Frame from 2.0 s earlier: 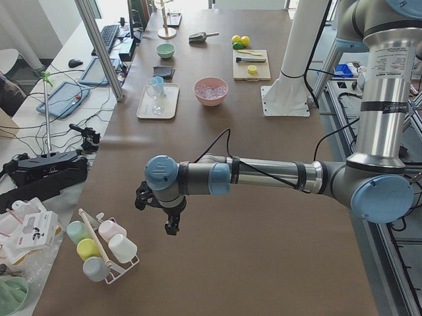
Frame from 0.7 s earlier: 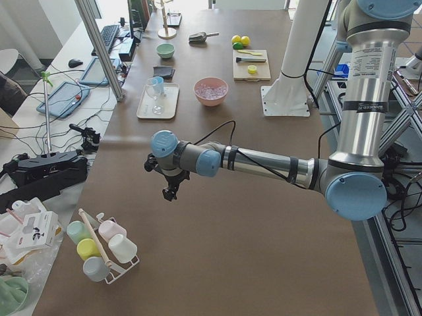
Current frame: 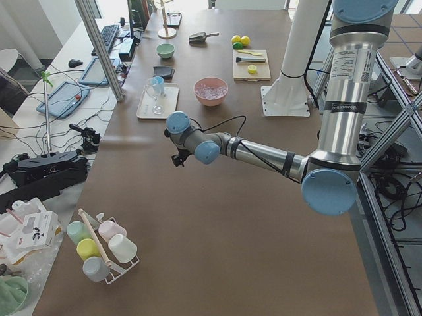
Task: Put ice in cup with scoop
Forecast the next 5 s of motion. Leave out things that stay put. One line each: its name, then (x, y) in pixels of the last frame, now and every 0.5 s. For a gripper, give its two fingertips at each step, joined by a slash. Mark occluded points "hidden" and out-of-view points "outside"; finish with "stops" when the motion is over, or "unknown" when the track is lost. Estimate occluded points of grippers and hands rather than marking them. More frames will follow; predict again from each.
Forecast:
robot's left gripper: (184, 163)/(200, 153) (196, 145)/(213, 138) (197, 135)/(213, 131) (202, 125)/(218, 123) (206, 118)/(221, 118) (205, 114)/(220, 115) (203, 111)/(218, 111) stops
robot's right gripper: (216, 12)/(218, 8) (216, 17)/(218, 12) (215, 22)/(216, 18) (215, 29)/(216, 24) (215, 36)/(217, 31) (217, 39)/(217, 34) (218, 40)/(218, 36) (218, 41)/(218, 36) (218, 42)/(218, 37) stops

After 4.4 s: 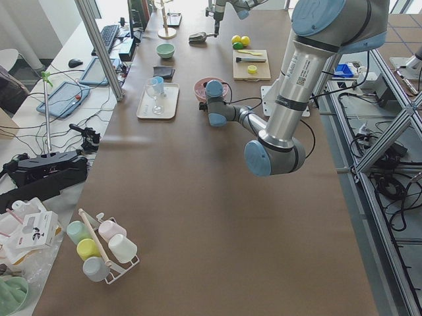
metal ice scoop: (201, 37) (202, 37) (202, 36) (202, 35) (202, 30) (200, 29) (197, 29) (199, 34) (203, 44) (206, 53) (208, 61)
robot's right gripper: (218, 42)/(218, 38) (218, 42)/(218, 40) (218, 42)/(218, 40) (221, 36)/(220, 35) (220, 30)/(219, 29) (217, 26)/(216, 25) (210, 22)/(208, 21) (206, 24)/(203, 23) (209, 31)/(205, 31) (209, 38)/(206, 38) (212, 45)/(209, 45)

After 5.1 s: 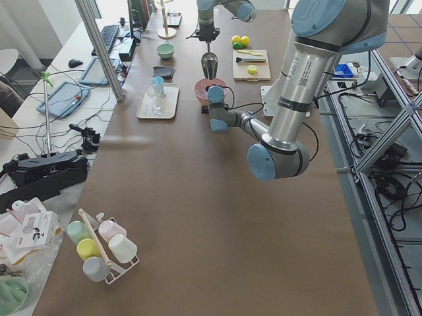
metal ice scoop: (209, 63) (210, 66) (210, 70) (211, 72) (211, 74) (210, 76) (210, 77) (210, 79) (210, 80) (210, 82) (211, 84)
robot's right gripper: (212, 46)/(209, 46) (213, 48)/(210, 48) (213, 50)/(210, 51) (213, 54)/(210, 54) (213, 54)/(209, 55) (213, 58)/(210, 58) (212, 62)/(209, 62) (211, 66)/(208, 66) (213, 67)/(210, 67) (212, 72)/(209, 72) (213, 75)/(210, 75)

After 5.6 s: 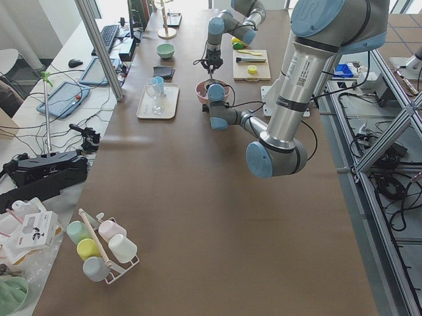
metal ice scoop: (212, 85) (209, 82) (207, 79) (205, 77) (204, 75) (191, 68) (179, 63) (169, 61) (168, 62) stops
robot's left gripper: (208, 112)/(223, 111) (208, 112)/(223, 111) (208, 112)/(223, 111) (208, 112)/(223, 111) (207, 111)/(222, 110) (206, 113)/(221, 112) (205, 113)/(221, 111) (207, 108)/(222, 105) (200, 114)/(216, 109) (194, 123)/(208, 115) (181, 151)/(191, 137)
robot's right gripper: (214, 77)/(211, 77) (211, 74)/(208, 74) (210, 72)/(207, 72) (211, 71)/(207, 71) (210, 68)/(207, 68) (202, 61)/(199, 61) (195, 57)/(193, 56) (189, 55)/(187, 54) (184, 55)/(182, 54) stops

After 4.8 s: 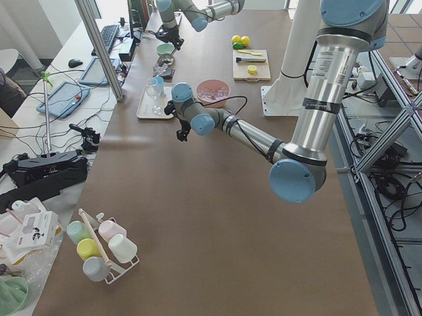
metal ice scoop: (165, 63) (165, 64) (166, 65) (166, 65) (166, 65) (171, 57) (183, 40) (193, 27) (197, 27) (200, 30) (202, 32)
robot's left gripper: (186, 139)/(197, 127) (172, 174)/(178, 156) (167, 215)/(168, 193) (169, 232)/(170, 209) (173, 228)/(174, 205) (177, 231)/(178, 208) stops
robot's right gripper: (182, 54)/(180, 52) (183, 53)/(180, 52) (181, 52)/(179, 51) (181, 51)/(178, 50) (180, 51)/(177, 50) (182, 45)/(179, 44) (200, 34)/(198, 32) (214, 33)/(214, 31) (217, 33)/(217, 32) (220, 35)/(220, 34) (220, 37)/(220, 36)

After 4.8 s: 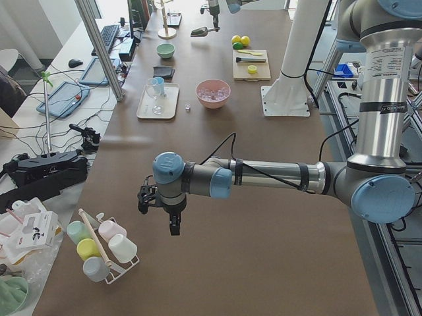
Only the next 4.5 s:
robot's right gripper: (220, 37)/(220, 35) (220, 37)/(220, 36) (220, 38)/(220, 37) (219, 39)/(219, 37) (217, 38)/(218, 33) (216, 25)/(217, 20) (219, 14)/(218, 9) stops

